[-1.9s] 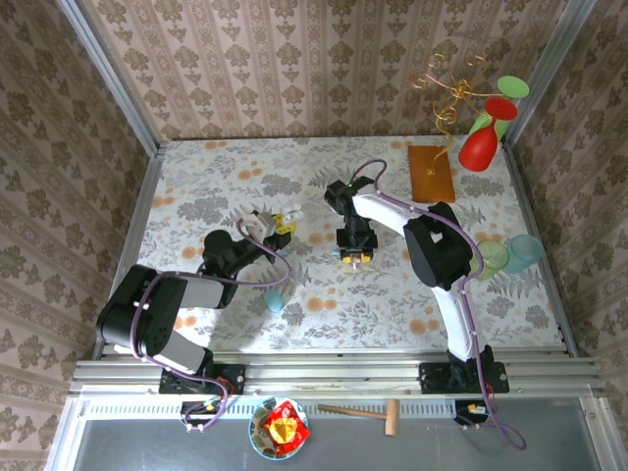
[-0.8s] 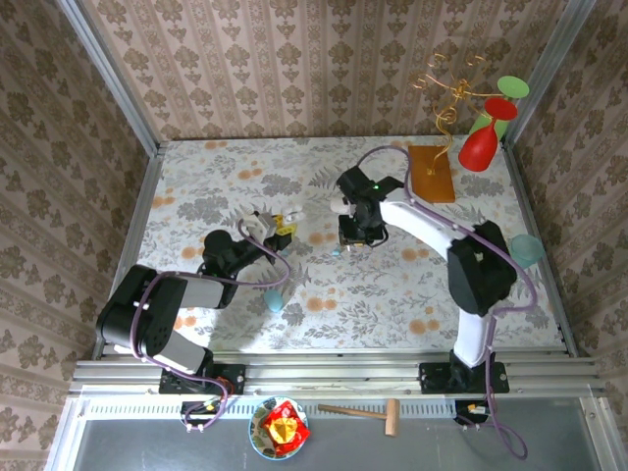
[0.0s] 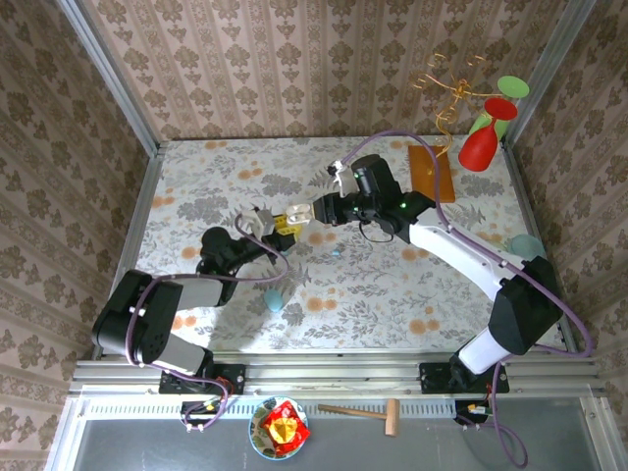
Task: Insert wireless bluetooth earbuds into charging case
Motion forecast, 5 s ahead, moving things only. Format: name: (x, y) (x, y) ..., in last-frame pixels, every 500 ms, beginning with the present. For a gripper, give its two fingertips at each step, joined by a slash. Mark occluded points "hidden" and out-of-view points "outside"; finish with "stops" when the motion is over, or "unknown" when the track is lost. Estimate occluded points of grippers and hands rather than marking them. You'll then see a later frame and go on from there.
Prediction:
robot's right gripper: (313, 208)/(319, 206) (309, 209)/(315, 207) (304, 212)/(316, 208) (315, 203)/(333, 199) (323, 208)/(337, 207) (318, 207)/(331, 206) (317, 205)/(334, 203) (321, 200)/(339, 203) (308, 204)/(320, 208) (303, 201)/(312, 205) (305, 202)/(311, 204)

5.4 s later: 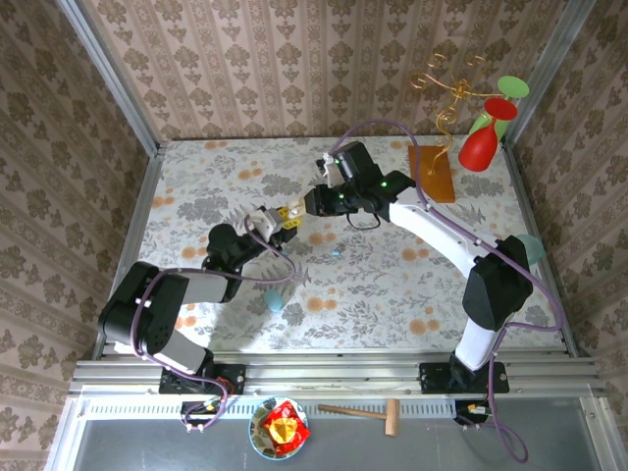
robot's right gripper: (305, 206)/(311, 205) (308, 212)/(313, 209) (311, 206)/(325, 206) (309, 205)/(326, 207) (336, 185)/(347, 188) (325, 202)/(335, 204) (320, 209)/(330, 210) (315, 212)/(325, 213) (310, 210)/(321, 212) (305, 210)/(320, 211) (322, 201)/(337, 202)

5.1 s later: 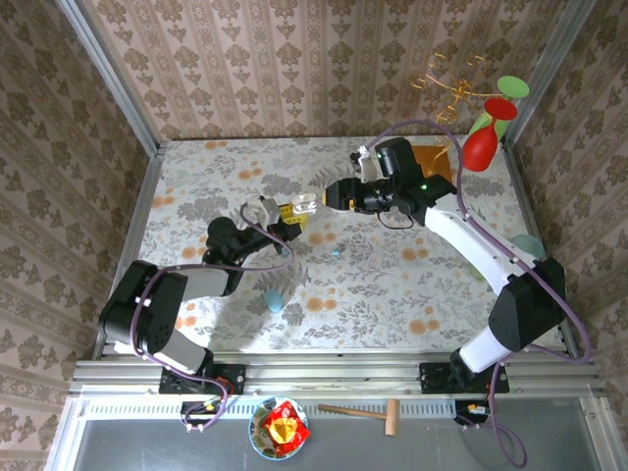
white earbud charging case: (305, 203) (306, 204) (305, 208) (305, 212) (306, 219) (310, 226) (312, 225) (314, 224) hidden hidden hidden
robot's left gripper: (305, 210)/(308, 215) (306, 210)/(309, 215) (305, 215)/(308, 221) (304, 216)/(307, 221) (305, 218)/(307, 222) (312, 230)/(313, 235) (315, 232)/(315, 237) (313, 218)/(317, 241) (292, 210)/(309, 240) (297, 227)/(314, 259) (283, 227)/(307, 250)
robot's right gripper: (323, 199)/(338, 201) (318, 207)/(333, 209) (303, 180)/(322, 181) (305, 198)/(324, 199) (317, 214)/(334, 205) (324, 240)/(328, 226) (318, 238)/(320, 230) (321, 233)/(322, 228) (351, 220)/(355, 219) (366, 224)/(374, 226) (375, 219)/(395, 223)

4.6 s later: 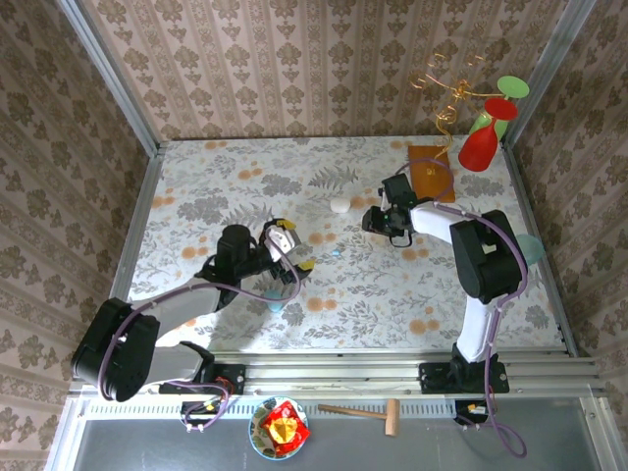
light blue earbud charging case: (274, 300) (274, 300) (274, 300) (274, 300) (274, 300) (274, 300) (274, 300) hidden (346, 257) (347, 253) (346, 238)
robot's left gripper: (296, 227)/(314, 259) (272, 226)/(301, 245) (237, 255)/(271, 256) (251, 294)/(284, 286) (263, 297)/(286, 290) (270, 300)/(287, 295) (278, 294)/(291, 293) (307, 268)/(317, 276) (341, 251)/(346, 263) (342, 247)/(346, 259) (345, 244)/(349, 255)
robot's right gripper: (367, 224)/(377, 226) (374, 215)/(396, 219) (339, 238)/(369, 227) (337, 238)/(366, 225) (336, 240)/(364, 225) (339, 232)/(368, 216) (346, 224)/(376, 212) (387, 211)/(416, 219) (372, 236)/(388, 247) (348, 250)/(355, 256) (344, 248)/(351, 253)

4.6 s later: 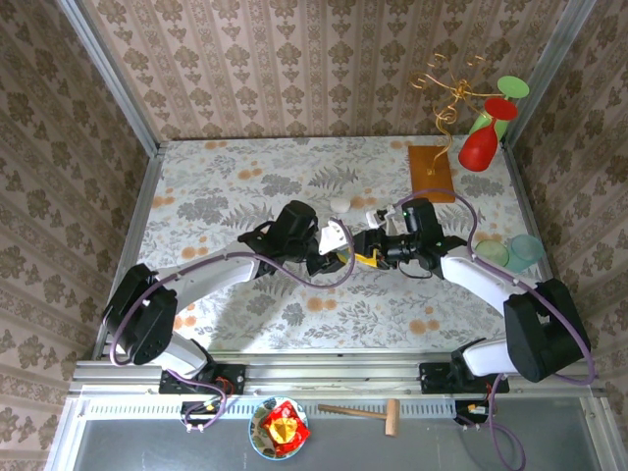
light blue earbud charging case: (347, 252) (346, 234) (344, 216) (338, 204) (328, 197) (320, 190) stops
robot's left gripper: (343, 247)/(347, 259) (344, 243)/(348, 255) (325, 207)/(342, 239) (303, 177)/(327, 203) (314, 179)/(329, 208) (322, 188)/(330, 207) (321, 187)/(330, 207) (321, 188)/(327, 202) stops
robot's right gripper: (346, 249)/(355, 256) (343, 248)/(348, 251) (349, 222)/(351, 226) (349, 198)/(348, 202) (332, 190)/(331, 195) (327, 189)/(326, 194) (328, 188)/(326, 194) (328, 188)/(326, 194) (328, 189)/(326, 194) (328, 189)/(327, 195) (335, 183)/(333, 199)

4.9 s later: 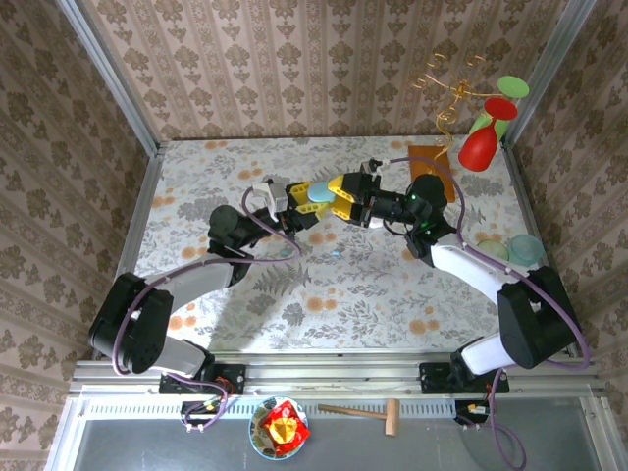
light blue earbud charging case: (321, 192) (321, 200) (320, 209) (320, 217) stops
robot's left gripper: (321, 191)/(325, 201) (315, 191)/(319, 201) (316, 207)/(319, 217) (319, 217)/(321, 227) (320, 219)/(321, 229) (321, 222)/(322, 232) (320, 219)/(322, 229) (321, 222)/(322, 232) (322, 219)/(323, 234) (322, 215)/(324, 234) (322, 214)/(324, 234)
robot's right gripper: (330, 185)/(328, 199) (344, 194)/(356, 199) (329, 235)/(347, 211) (325, 232)/(343, 208) (333, 218)/(350, 201) (333, 211)/(352, 193) (331, 216)/(343, 199) (331, 210)/(331, 210) (333, 208)/(333, 208) stops

